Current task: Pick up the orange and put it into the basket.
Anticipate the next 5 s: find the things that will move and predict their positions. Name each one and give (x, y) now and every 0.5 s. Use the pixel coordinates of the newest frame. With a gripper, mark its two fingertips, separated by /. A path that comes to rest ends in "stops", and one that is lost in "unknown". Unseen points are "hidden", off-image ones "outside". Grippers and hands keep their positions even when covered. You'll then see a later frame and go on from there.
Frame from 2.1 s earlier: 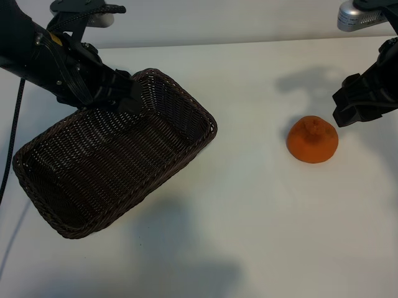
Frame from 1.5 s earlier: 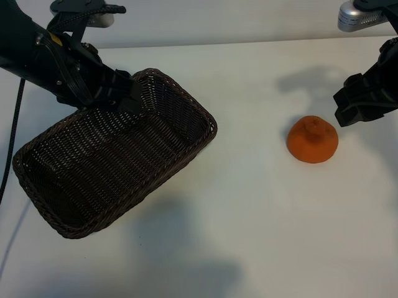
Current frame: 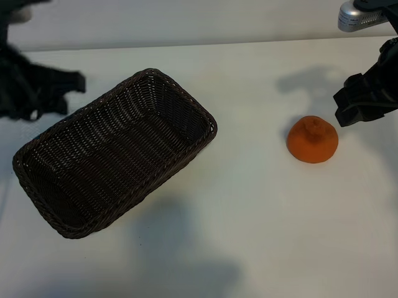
dark brown wicker basket: (114, 152) (114, 152) (114, 152) (114, 152) (114, 152) (114, 152) (116, 151) (118, 150) (124, 146) (134, 145) (150, 146)
robot's left gripper: (35, 107)/(68, 104) outside/(31, 146) (14, 195)/(50, 179) (15, 206)/(49, 186) (30, 208)/(62, 188) (37, 211)/(67, 192) (41, 208)/(70, 189) (50, 209)/(69, 197) (58, 203)/(67, 197) (72, 188)/(79, 183) (72, 176)/(79, 172)

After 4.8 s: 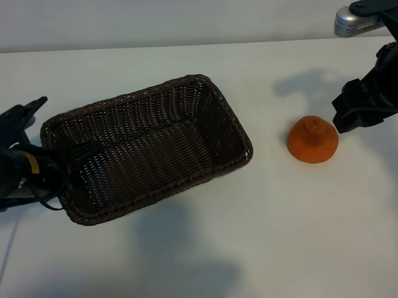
dark brown wicker basket: (146, 150) (156, 141) (172, 140) (189, 120) (198, 119) (206, 119) (208, 122) (208, 125) (208, 127) stops
robot's left gripper: (73, 179)/(79, 175) (80, 170)/(87, 166) (85, 163)/(92, 160) (109, 130)/(115, 128) (124, 115)/(130, 113) (137, 124)/(143, 123) (138, 127)/(144, 126) (139, 128)/(144, 126) (139, 133)/(145, 132) (140, 133)/(146, 132) (132, 145)/(160, 135)

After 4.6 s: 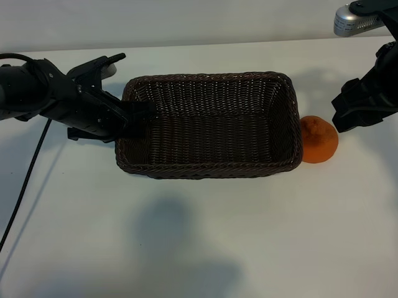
robot's left gripper: (140, 134)/(146, 132) (131, 143)/(160, 133) (104, 121)/(134, 111) (91, 107)/(123, 99) (5, 88)/(44, 88) outside outside outside outside outside outside

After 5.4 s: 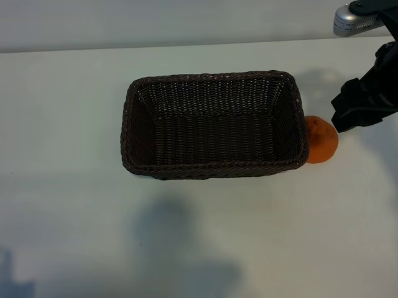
robot's right gripper: (340, 124)/(372, 113) (339, 119)/(369, 103) (330, 115)/(361, 105) (329, 109)/(363, 106) (323, 111)/(355, 108) (322, 114)/(352, 108) (322, 109)/(353, 106) (321, 101)/(353, 104) (324, 97)/(356, 101) (323, 115)/(355, 116) (318, 118)/(349, 118)

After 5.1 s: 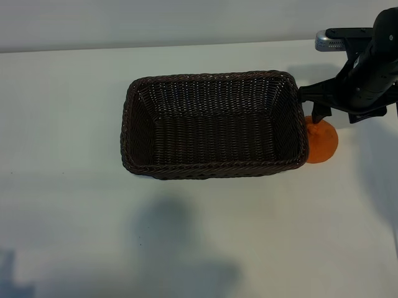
orange: (312, 140) (313, 140) (315, 139) (315, 139) (315, 140) (317, 137) (334, 121) (341, 104) (346, 85) (338, 79) (307, 83)
robot's right gripper: (317, 118)/(348, 119) (313, 128)/(341, 127) (319, 127)/(332, 126) (323, 126)/(328, 126) (324, 126)/(327, 126) (329, 120)/(331, 119) (337, 96)/(339, 96) (341, 81)/(344, 80) (344, 57)/(347, 56) (352, 43)/(355, 43) (339, 42)/(342, 42)

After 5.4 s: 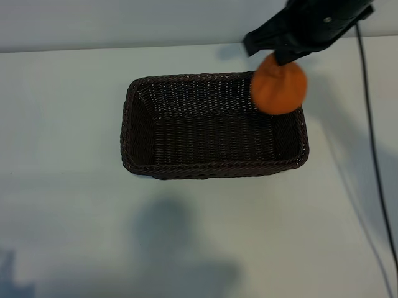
orange: (279, 86) (255, 93) (245, 103) (234, 126) (229, 138) (229, 140) stops
robot's right gripper: (277, 58)/(279, 57) (254, 64)/(257, 63) (241, 75)/(244, 74) (230, 101)/(232, 100) (224, 119)/(226, 118) (223, 122)/(227, 120) (209, 115)/(241, 103) (269, 69)/(304, 61) (379, 44)/outside outside outside

